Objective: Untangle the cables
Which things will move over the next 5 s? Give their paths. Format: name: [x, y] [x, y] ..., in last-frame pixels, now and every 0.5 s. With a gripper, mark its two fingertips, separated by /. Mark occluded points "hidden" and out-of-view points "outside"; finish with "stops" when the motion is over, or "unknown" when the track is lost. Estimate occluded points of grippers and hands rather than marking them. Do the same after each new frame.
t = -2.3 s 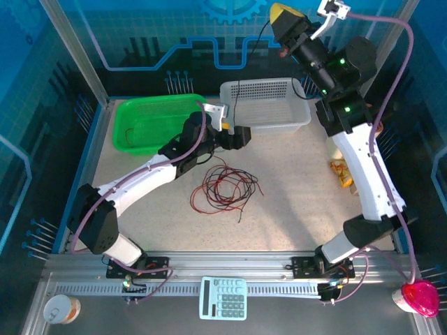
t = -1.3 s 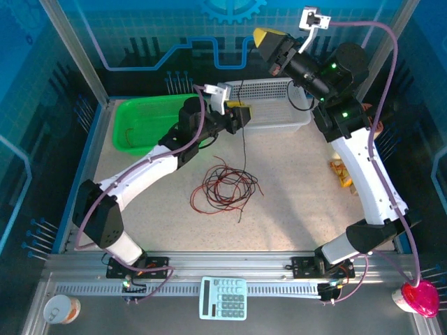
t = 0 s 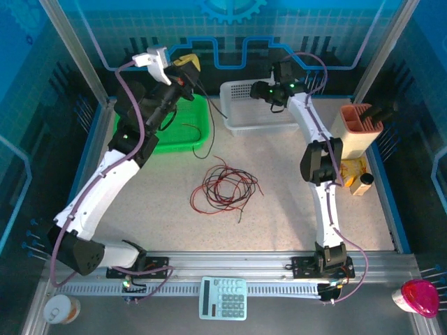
black cable: [206, 108] [205, 109] [204, 110] [204, 111] [209, 111] [223, 105] [244, 94] [250, 120] [272, 141] stops
white plastic basket: [265, 107] [265, 111] [266, 115] [266, 118] [265, 120] [263, 123] stops
robot's left gripper: [195, 56]/[195, 56] [194, 64]/[194, 64] [194, 64]/[194, 64] [194, 62]/[195, 62] [199, 63]/[199, 63] [215, 53]/[216, 53] [243, 53]/[243, 53] [257, 100]/[257, 100] [251, 101]/[265, 104] [244, 102]/[261, 105] [237, 95]/[255, 97]
robot's right gripper: [253, 94]/[268, 98] [252, 118]/[267, 121] [252, 129]/[265, 130] [246, 130]/[258, 131] [228, 136]/[238, 136] [231, 123]/[242, 123] [265, 106]/[278, 110] [272, 109]/[286, 113] [273, 111]/[287, 115] [287, 129]/[304, 134] [302, 157]/[318, 163]

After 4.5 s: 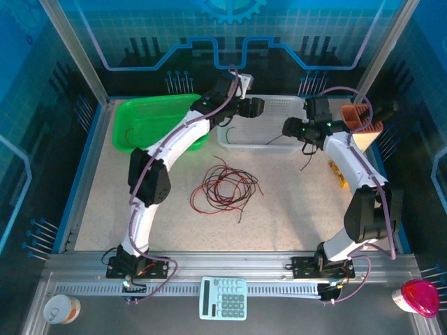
black cable: [272, 141] [272, 141] [272, 141] [275, 140] [269, 138] [262, 135] [254, 132] stops
robot's left gripper: [244, 101]/[261, 105] [237, 95]/[255, 97] [227, 94]/[244, 97] [226, 100]/[243, 102] [218, 109]/[235, 111] [205, 135]/[221, 136] [204, 137]/[221, 137] [201, 138]/[221, 139] [192, 156]/[213, 155] stops
robot's right gripper: [288, 129]/[305, 134] [302, 157]/[318, 163] [304, 162]/[315, 166] [307, 160]/[308, 161] [299, 129]/[300, 129] [266, 131]/[266, 131] [262, 131]/[274, 135] [267, 115]/[282, 120] [251, 168]/[267, 168] [241, 207]/[256, 203] [237, 217]/[248, 213]

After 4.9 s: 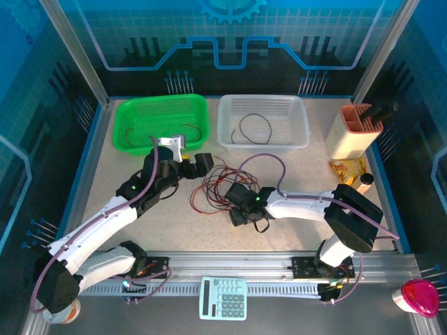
black cable: [233, 192] [233, 192] [232, 193] [234, 195] [234, 195] [231, 184] [234, 172] [239, 158] [239, 140] [236, 125] [235, 103]
red cable: [218, 191] [218, 191] [217, 195] [220, 197] [220, 198] [221, 197] [228, 195] [236, 193] stops
tangle of red and black cables: [226, 188] [226, 188] [225, 193] [227, 197] [227, 198] [227, 196] [233, 193] [241, 189] stops
robot's left gripper: [189, 157]/[211, 156] [189, 157]/[210, 156] [189, 156]/[210, 155] [187, 155]/[208, 154] [187, 154]/[208, 154] [187, 154]/[208, 153] [194, 155]/[214, 155] [213, 136]/[231, 140] [233, 128]/[247, 133] [236, 129]/[250, 135] [236, 130]/[249, 134]
robot's right gripper: [237, 217]/[249, 213] [239, 212]/[239, 212] [230, 172]/[231, 171] [237, 186]/[237, 186] [238, 194]/[243, 193] [239, 177]/[240, 177] [231, 127]/[231, 126] [220, 106]/[221, 106] [214, 82]/[214, 82] [202, 86]/[202, 86] [208, 54]/[208, 54]

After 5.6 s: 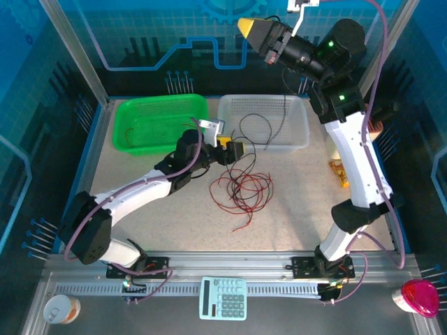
black cable: [276, 78] [252, 76] [257, 106] [263, 126] [264, 128] stops
robot's left gripper: [231, 140]/[244, 144] [215, 137]/[232, 142] [206, 139]/[224, 144] [205, 140]/[225, 144] [204, 141]/[224, 145] [204, 141]/[224, 145] [202, 147]/[223, 151] [196, 155]/[216, 156] stops
robot's right gripper: [240, 23]/[240, 23] [236, 27]/[236, 27] [231, 77]/[232, 77] [252, 121]/[252, 121] [243, 126]/[254, 128] [239, 107]/[254, 111] [244, 141]/[259, 142] [241, 207]/[259, 200] [242, 221]/[256, 213] [250, 216]/[251, 216] [237, 179]/[237, 179]

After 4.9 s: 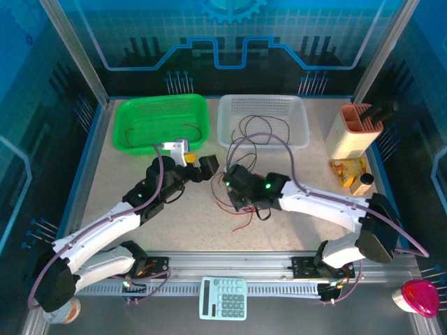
red cable: [237, 191] [236, 174] [229, 160] [229, 158] [228, 154] [222, 137] [213, 119] [203, 101] [181, 86] [171, 77] [160, 78]
robot's left gripper: [196, 155]/[216, 156] [196, 156]/[217, 157] [200, 138]/[222, 144] [203, 106]/[222, 118] [220, 113]/[224, 116] [221, 105]/[221, 105] [217, 78]/[217, 78] [203, 49]/[204, 50] [160, 32]/[160, 32] [149, 23]/[150, 23] [140, 22]/[141, 22]
robot's right gripper: [238, 194]/[239, 193] [234, 142]/[235, 142] [225, 118]/[225, 118] [223, 115]/[224, 115] [225, 108]/[225, 108] [238, 118]/[250, 114] [215, 135]/[226, 128] [222, 161]/[229, 159] [221, 165]/[235, 159] [224, 163]/[239, 156] [233, 160]/[249, 150]

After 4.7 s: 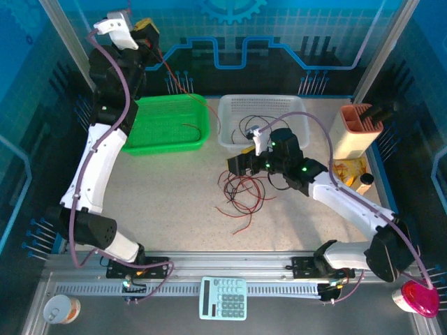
red cable: [172, 75] [152, 81] [158, 101] [164, 120] [163, 126] stops
robot's left gripper: [148, 21]/[149, 21] [130, 31]/[131, 31] [139, 91]/[139, 90] [150, 124]/[153, 125] [140, 118]/[156, 123] [141, 103]/[162, 104] [151, 119]/[171, 110] [166, 151]/[182, 142] [172, 156]/[188, 147] [179, 159]/[196, 151] [181, 157]/[197, 149]
robot's right gripper: [227, 161]/[242, 153] [240, 159]/[256, 149] [241, 159]/[258, 149] [240, 159]/[256, 151] [240, 160]/[257, 151] [242, 161]/[260, 153] [245, 165]/[263, 161] [247, 170]/[264, 168] [267, 190]/[283, 190] [272, 195]/[282, 196] [274, 195]/[275, 195]

